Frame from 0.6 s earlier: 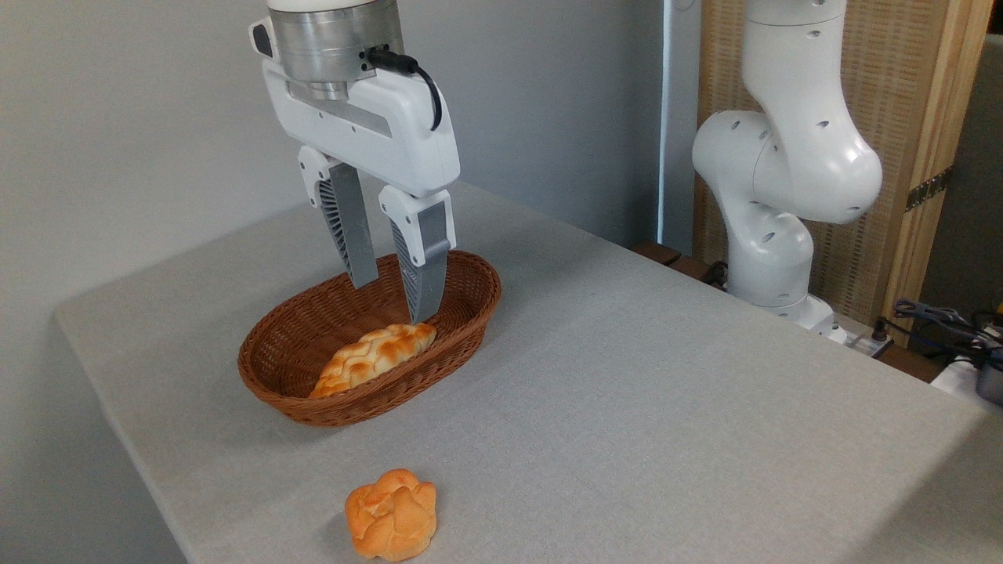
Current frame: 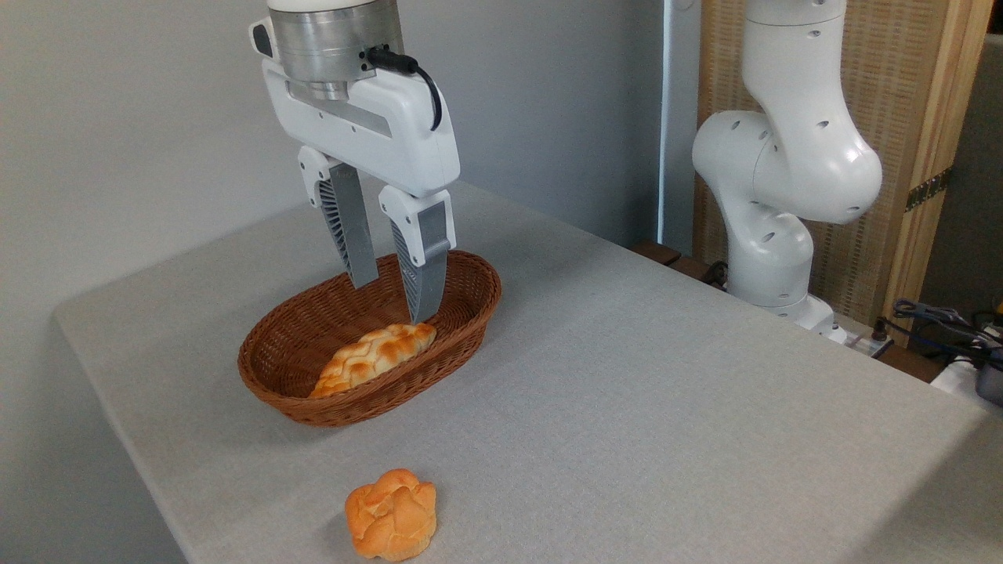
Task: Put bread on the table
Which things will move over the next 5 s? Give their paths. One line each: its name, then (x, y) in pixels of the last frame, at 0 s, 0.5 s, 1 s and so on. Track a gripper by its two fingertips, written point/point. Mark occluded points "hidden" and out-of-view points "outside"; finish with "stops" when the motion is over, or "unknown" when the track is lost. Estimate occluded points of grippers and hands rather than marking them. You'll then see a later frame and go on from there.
long braided bread loaf: (371, 362) (371, 362) (371, 362) (371, 362) (371, 362) (371, 362) (370, 362) (380, 347) (398, 322) (474, 349) (518, 404)
robot gripper: (364, 284)/(420, 321) (348, 294)/(399, 332) (333, 305)/(377, 342) (326, 318)/(365, 356) (347, 338)/(387, 378) (357, 346)/(393, 382) (363, 353)/(389, 380) (375, 338)/(396, 361) (390, 310)/(412, 330) (467, 338)/(489, 360) (511, 393)/(535, 418)

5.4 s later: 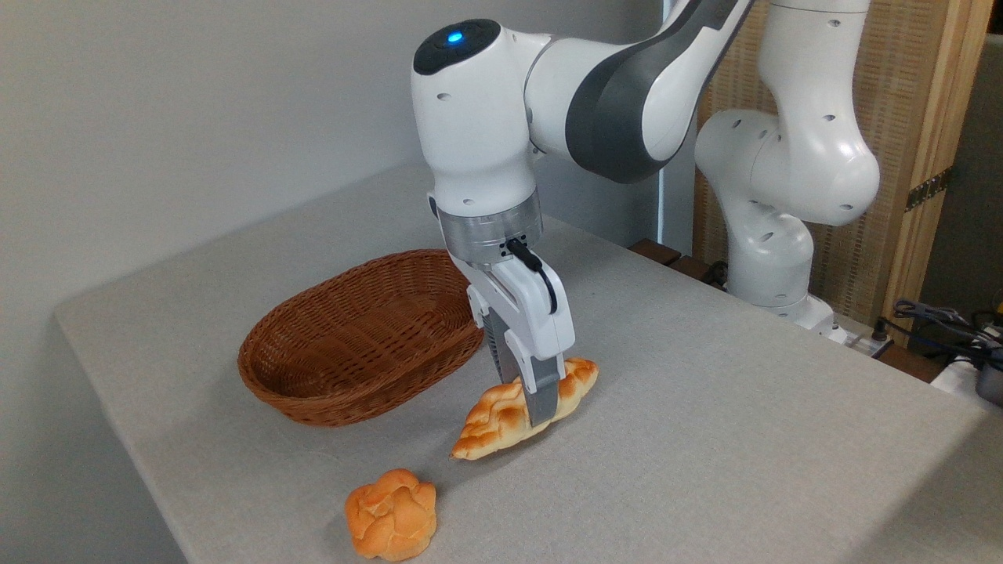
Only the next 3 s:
long braided bread loaf: (525, 409) (534, 428) stops
robot gripper: (517, 398)/(542, 425) (508, 382)/(550, 431) (437, 288)/(489, 327) (379, 273)/(435, 310) (357, 267)/(415, 302) stops

